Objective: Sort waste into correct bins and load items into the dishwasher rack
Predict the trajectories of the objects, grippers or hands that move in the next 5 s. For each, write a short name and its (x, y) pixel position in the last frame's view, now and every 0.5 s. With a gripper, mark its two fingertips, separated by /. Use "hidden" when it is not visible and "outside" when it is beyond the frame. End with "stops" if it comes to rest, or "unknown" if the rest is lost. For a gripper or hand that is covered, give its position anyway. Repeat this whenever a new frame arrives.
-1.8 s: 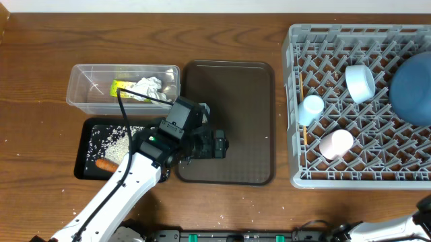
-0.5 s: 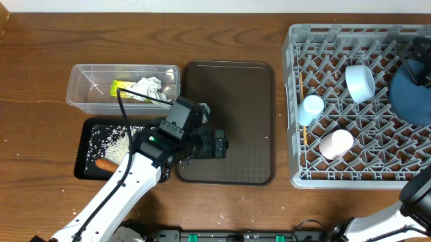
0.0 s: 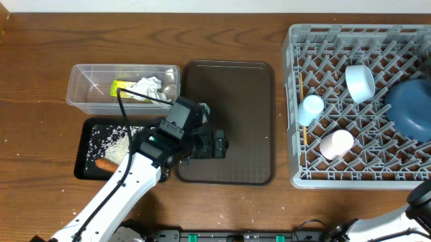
robot's right gripper: outside (418, 40)/(409, 51) (387, 61)/(387, 81) (349, 55)/(387, 62) (355, 69)/(395, 75) (336, 79)/(364, 87) (312, 83)/(339, 87) (340, 92)/(379, 95) (337, 100)/(375, 104) stops

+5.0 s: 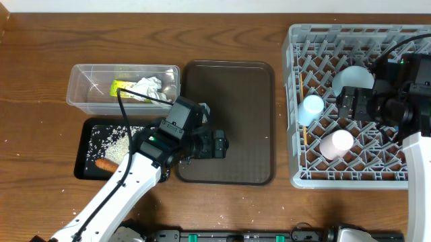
robot's right gripper: (337, 100)/(375, 104) (337, 100)/(375, 104) (332, 102)/(370, 105) (319, 127)/(363, 114) (349, 186)/(403, 168) (348, 218)/(400, 200) (377, 182)/outside (357, 151)/(419, 142) (325, 134)/(371, 126) (318, 133)/(360, 127) (322, 132)/(366, 125)

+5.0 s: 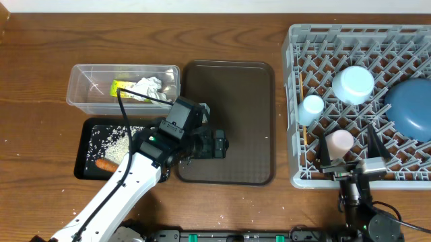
robot's left gripper: (200, 144)/(230, 145) (200, 144)/(230, 145) (200, 144)/(230, 145) (200, 144)/(230, 145) (200, 144)/(230, 145) (200, 144)/(230, 145) (191, 143)/(222, 145) (166, 164)/(195, 170) (163, 170)/(191, 177) (158, 146)/(186, 151) (151, 142)/(178, 143)
robot's right gripper: (322, 132)/(366, 125) (312, 135)/(352, 129) (311, 139)/(349, 136) stops

